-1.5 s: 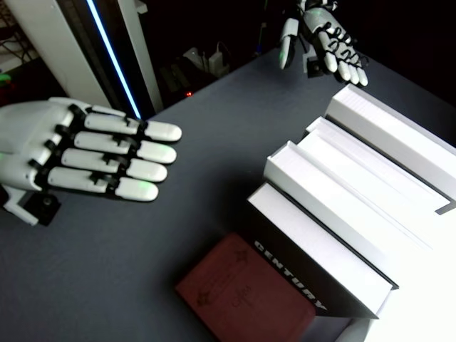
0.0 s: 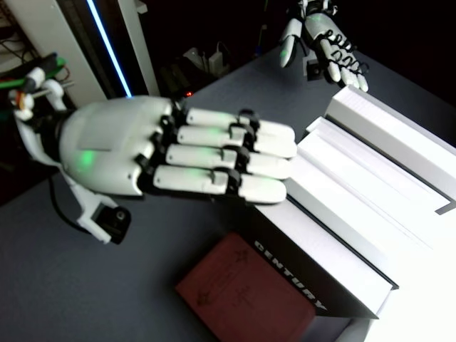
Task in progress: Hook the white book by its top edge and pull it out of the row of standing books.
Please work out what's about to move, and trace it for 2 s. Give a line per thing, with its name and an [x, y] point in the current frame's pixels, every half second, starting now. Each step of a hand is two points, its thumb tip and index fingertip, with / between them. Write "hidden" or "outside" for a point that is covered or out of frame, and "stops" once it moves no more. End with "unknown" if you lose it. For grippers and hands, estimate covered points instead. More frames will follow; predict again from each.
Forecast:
white book: [335, 219] [336, 216] [330, 211] [296, 200] [269, 192]
left robot hand: [227, 130]/[293, 134] [229, 123]/[292, 132] [224, 118]/[281, 132] [184, 114]/[231, 135] [152, 112]/[191, 137]
right robot hand: [284, 66]/[336, 80] [284, 68]/[337, 80] [285, 69]/[338, 79] [287, 67]/[342, 76] [289, 65]/[346, 73]

